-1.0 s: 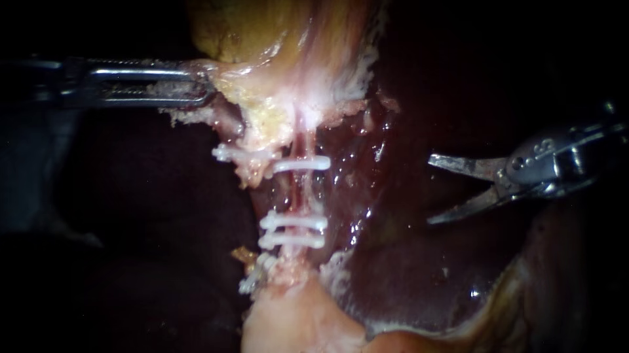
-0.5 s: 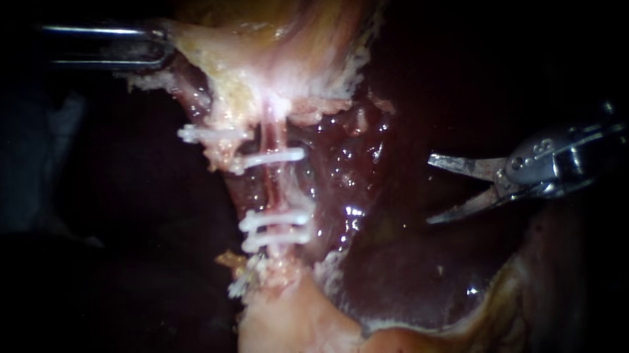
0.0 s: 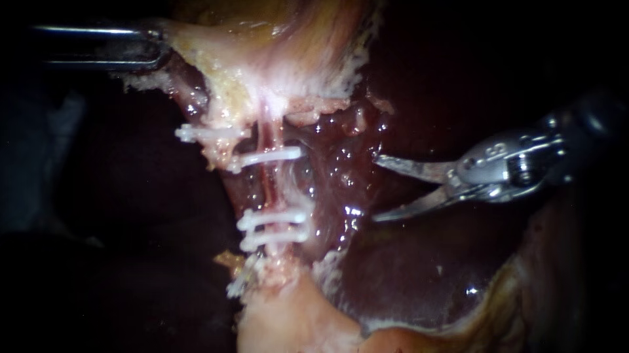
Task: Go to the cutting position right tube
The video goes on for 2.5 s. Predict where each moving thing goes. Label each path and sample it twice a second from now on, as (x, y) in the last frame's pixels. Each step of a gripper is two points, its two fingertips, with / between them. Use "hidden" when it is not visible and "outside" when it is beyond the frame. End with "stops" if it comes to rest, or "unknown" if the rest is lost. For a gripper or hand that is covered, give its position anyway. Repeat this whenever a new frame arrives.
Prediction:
red tube with white clips: (271, 183) (271, 183) (269, 184) (265, 189) (260, 193) (257, 196)
right gripper: (376, 160)/(371, 219) (301, 167)/(293, 222) (268, 176)/(255, 226) (241, 181)/(235, 231) (214, 186)/(215, 237) (192, 189)/(199, 242)

